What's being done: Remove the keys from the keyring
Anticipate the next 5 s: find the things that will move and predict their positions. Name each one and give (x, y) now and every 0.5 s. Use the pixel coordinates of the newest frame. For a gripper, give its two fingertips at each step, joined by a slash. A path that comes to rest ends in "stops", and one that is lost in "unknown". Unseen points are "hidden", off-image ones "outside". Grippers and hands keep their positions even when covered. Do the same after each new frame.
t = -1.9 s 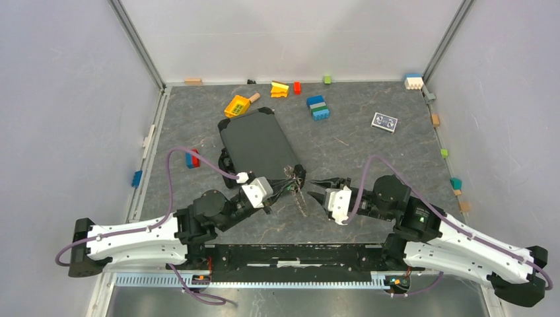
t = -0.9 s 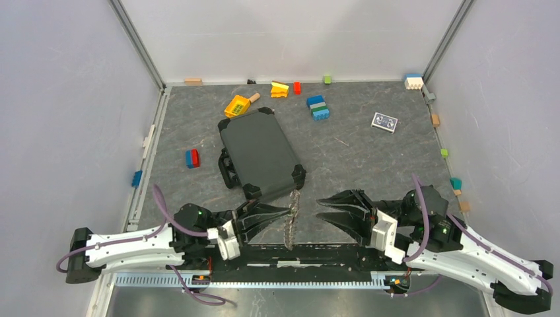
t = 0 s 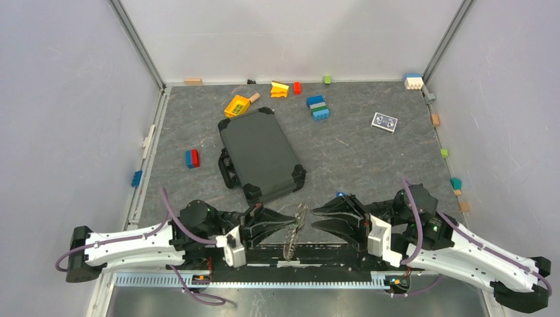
large metal keyring with keys: (295, 232) (295, 216) (297, 215) (297, 214) (297, 212) (300, 204) stops
robot's left gripper: (296, 221)/(296, 221) (297, 207)/(297, 207) (297, 208)/(297, 208) (297, 207)/(297, 209) (299, 206)/(300, 214) (295, 202)/(296, 209) (301, 199)/(302, 205) stops
robot's right gripper: (311, 224)/(310, 213) (301, 218)/(301, 210) (298, 210)/(298, 206) (298, 207)/(298, 207) (300, 204)/(300, 204) (303, 194)/(303, 194) stops

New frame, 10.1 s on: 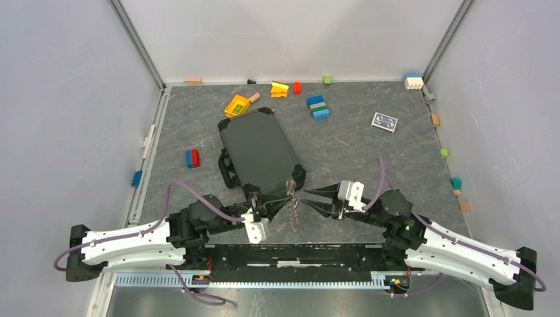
robot's right gripper: (300, 199)/(302, 191) (297, 205)/(301, 193) (295, 211)/(298, 197) (291, 213)/(294, 199) (292, 208)/(293, 203) (294, 205)/(294, 205) (290, 207)/(290, 207) (292, 212)/(294, 201) (296, 205)/(297, 198) stops

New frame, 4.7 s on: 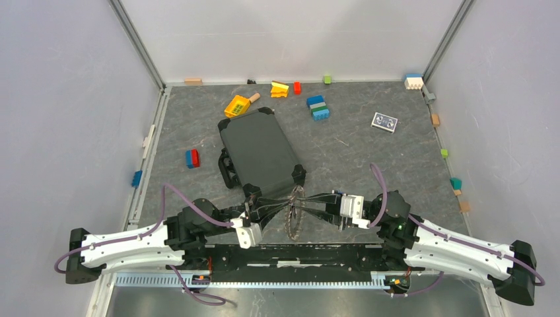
robot's right gripper: (294, 205)/(295, 200) (292, 205)/(293, 202) (292, 205)/(293, 202) (292, 202)/(292, 202) (292, 195)/(292, 195) (295, 198)/(295, 198) (295, 200)/(295, 200) (296, 203)/(296, 197) (297, 206)/(297, 196) (292, 205)/(292, 198) (291, 202)/(292, 197)

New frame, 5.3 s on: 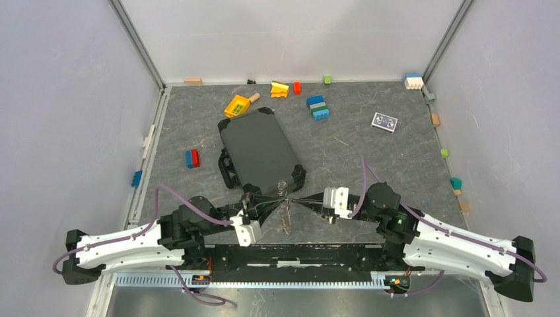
large metal keyring with keys: (284, 208) (283, 207) (284, 208) (284, 208) (288, 209) (289, 210) (288, 210) (293, 207) stops
robot's right gripper: (291, 200)/(291, 200) (289, 198)/(289, 198) (288, 201)/(289, 197) (294, 203)/(295, 198) (292, 205)/(292, 199) (290, 204)/(291, 199) (290, 202)/(290, 202) (292, 199)/(292, 199) (296, 189)/(296, 189) (297, 191)/(297, 191) (295, 194)/(295, 194)

